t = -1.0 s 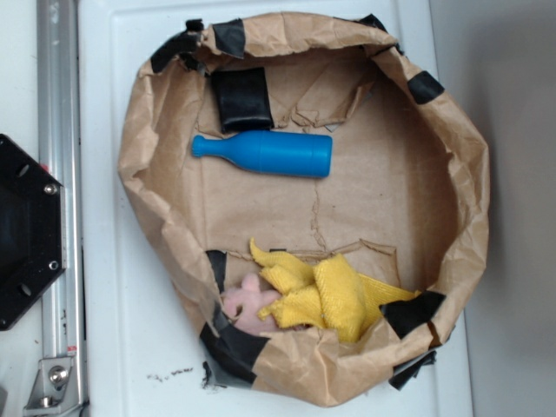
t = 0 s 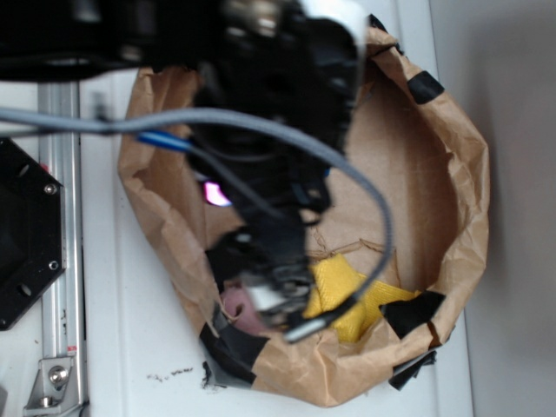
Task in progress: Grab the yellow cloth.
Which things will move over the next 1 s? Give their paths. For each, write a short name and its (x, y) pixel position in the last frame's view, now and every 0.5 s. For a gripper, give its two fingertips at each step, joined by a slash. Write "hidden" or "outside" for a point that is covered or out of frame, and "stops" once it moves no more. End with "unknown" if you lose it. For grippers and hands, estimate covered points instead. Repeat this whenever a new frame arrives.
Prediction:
black robot gripper: (228, 193)/(294, 178) (295, 240)/(353, 216) (332, 272)/(369, 252)

